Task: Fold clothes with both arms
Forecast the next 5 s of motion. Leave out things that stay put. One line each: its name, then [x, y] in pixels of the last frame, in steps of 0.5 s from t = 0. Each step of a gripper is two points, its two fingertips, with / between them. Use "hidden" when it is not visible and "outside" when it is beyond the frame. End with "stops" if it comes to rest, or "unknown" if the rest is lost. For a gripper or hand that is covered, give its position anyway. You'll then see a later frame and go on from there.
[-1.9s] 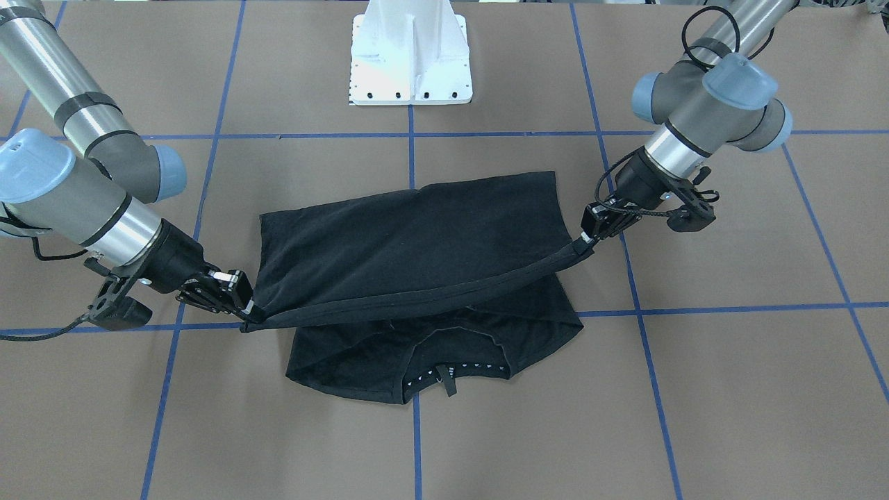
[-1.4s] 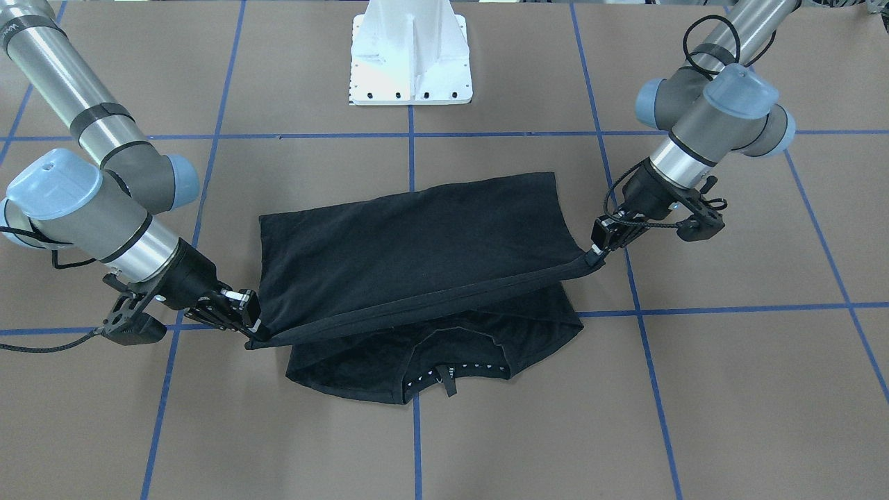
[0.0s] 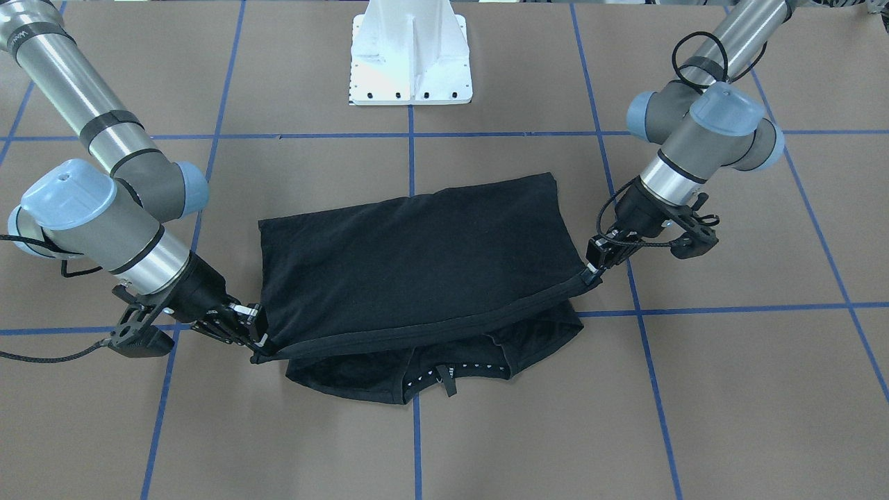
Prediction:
black T-shirt: [414, 286] [414, 287] [414, 287] [414, 287] [414, 287] [414, 287] [414, 287] [414, 287] [414, 287] [410, 277] [409, 227]
robot's left gripper: [586, 282]/[585, 282] [599, 281]/[582, 284] [614, 277]/[585, 282] [613, 273]/[583, 276] stops
robot's right gripper: [272, 352]/[270, 352] [276, 351]/[267, 352] [283, 327]/[247, 328] [262, 272]/[227, 273] [280, 242]/[246, 242] [286, 229]/[252, 229] [290, 225]/[256, 226] [293, 223]/[261, 223] [282, 218]/[277, 218] [277, 195]/[276, 195] [329, 83]/[327, 83]

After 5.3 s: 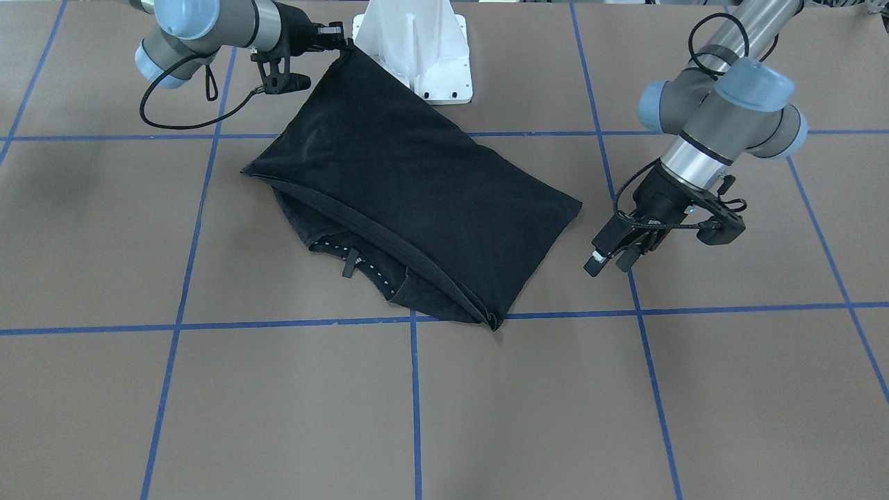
robot's left gripper: [619, 270]/[589, 273] [616, 267]/[587, 270] [623, 234]/[595, 236] [598, 198]/[571, 202] [586, 195]/[558, 200] [583, 198]/[555, 204] [577, 201]/[552, 206] [577, 202]/[552, 207] [576, 204]/[553, 209] [567, 205]/[557, 207] [563, 205]/[562, 206]
robot's right gripper: [352, 46]/[350, 46] [359, 38]/[343, 43] [340, 78]/[308, 87] [314, 116]/[284, 123] [313, 122]/[283, 129] stops

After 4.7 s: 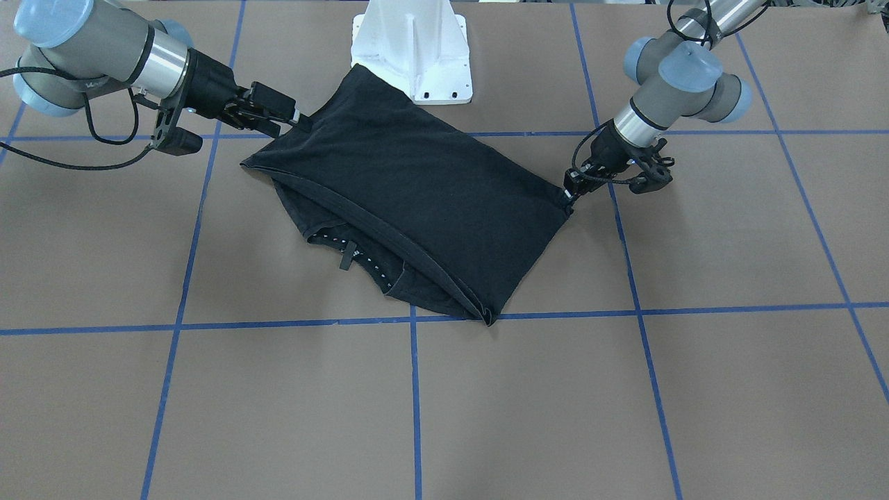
black T-shirt: [408, 197] [411, 210] [414, 223] [419, 242] [424, 264] [428, 284] stops
robot's left gripper: [562, 205]/[562, 205] [565, 213]/[564, 213] [563, 260]/[562, 260] [568, 320]/[568, 320] [541, 374]/[540, 375] [520, 398]/[519, 398] [517, 406]/[515, 406] [570, 413]/[541, 425] [622, 383]/[587, 394] [639, 339]/[607, 345] [645, 326]/[615, 331]
robot's right gripper: [311, 128]/[281, 133] [309, 129]/[279, 135] [304, 135]/[275, 140] [299, 139]/[270, 144] [292, 143]/[263, 147] [286, 145]/[258, 150] [284, 146]/[256, 151] [284, 150]/[256, 154] [286, 156]/[255, 164] [322, 178]/[280, 191] [353, 187]/[306, 197]

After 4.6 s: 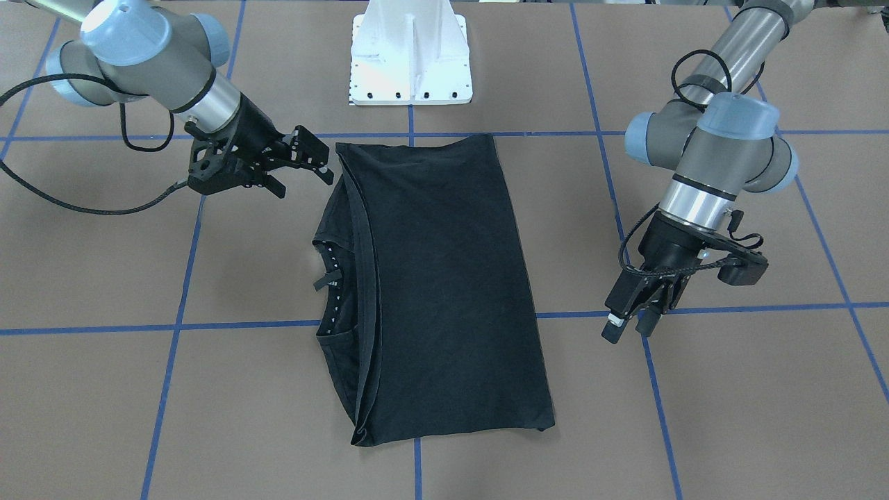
robot's left gripper: [641, 335]/[610, 341] [645, 324]/[615, 330] [645, 320]/[615, 325] [642, 319]/[612, 324] [640, 317]/[610, 323] [637, 316]/[607, 321] [633, 315]/[603, 320] [629, 313]/[599, 318] stops
robot's right gripper: [329, 181]/[286, 193] [356, 187]/[309, 197] [366, 180]/[319, 190] [365, 183]/[320, 191] [365, 183]/[320, 190] [360, 185]/[315, 192] [357, 187]/[313, 193] [347, 195]/[301, 200] [330, 202]/[283, 206] [327, 206]/[279, 210] [350, 209]/[301, 217]

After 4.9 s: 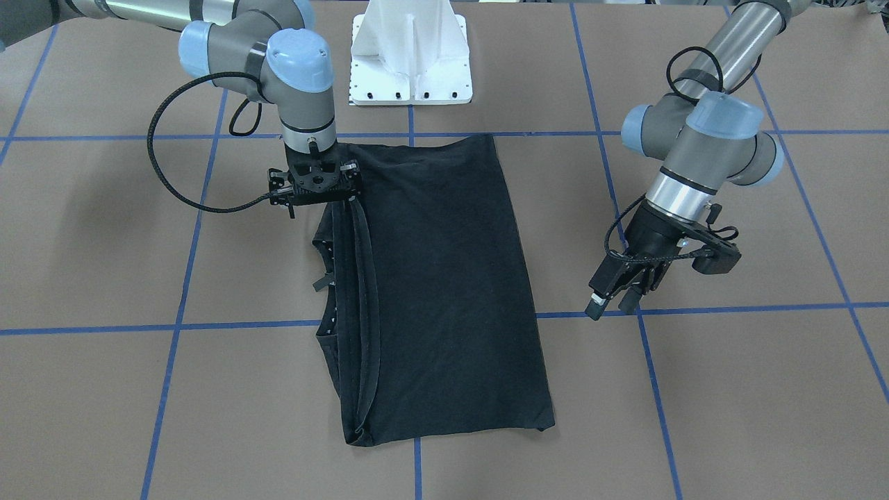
robot's right gripper: [344, 208]/[295, 215] [367, 213]/[320, 221] [365, 213]/[319, 220] [356, 217]/[310, 223] [335, 230]/[287, 236] [328, 234]/[279, 241] [354, 224]/[305, 233] [367, 211]/[321, 221] [361, 215]/[316, 225] [349, 226]/[303, 234] [344, 233]/[297, 240]

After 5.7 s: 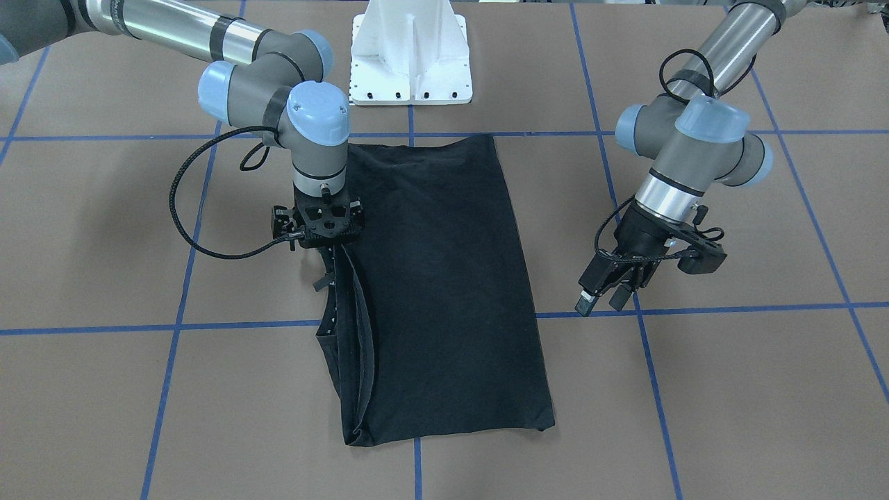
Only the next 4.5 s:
robot's left gripper: [613, 309]/[582, 314] [613, 309]/[581, 313] [612, 309]/[581, 313] [612, 309]/[581, 313] [612, 309]/[581, 313] [612, 308]/[581, 313] [613, 308]/[582, 312] [611, 306]/[580, 311] [609, 305]/[578, 310] [598, 298]/[567, 301]
robot's right gripper: [343, 240]/[295, 247] [348, 245]/[300, 252] [346, 257]/[298, 265] [343, 265]/[295, 274] [338, 272]/[288, 281] [351, 292]/[299, 303] [355, 329]/[303, 340] [354, 341]/[301, 352] [335, 352]/[280, 362] [340, 344]/[284, 356]

